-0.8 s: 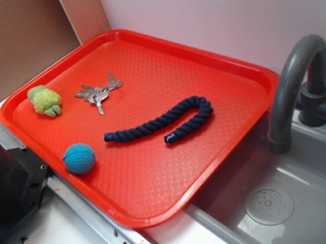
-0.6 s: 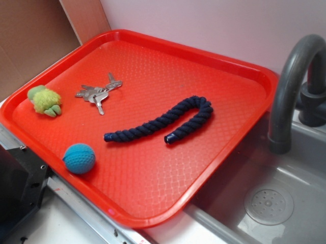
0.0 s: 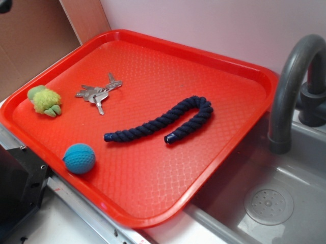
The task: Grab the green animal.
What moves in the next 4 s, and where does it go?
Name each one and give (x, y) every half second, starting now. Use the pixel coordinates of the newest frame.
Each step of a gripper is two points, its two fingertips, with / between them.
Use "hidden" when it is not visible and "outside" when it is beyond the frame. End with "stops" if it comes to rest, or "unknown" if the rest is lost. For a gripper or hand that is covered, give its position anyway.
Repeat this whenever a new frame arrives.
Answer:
green plush animal: (45, 101) (45, 101) (45, 101) (45, 101) (45, 101) (48, 101) (51, 102) (38, 38) hidden
robot's right gripper: outside/(0, 10) outside/(30, 25) (7, 63)/(44, 45) (16, 86)/(48, 69) (23, 102)/(54, 86) (37, 109)/(66, 93) (40, 106)/(61, 93) (34, 47)/(58, 38) outside

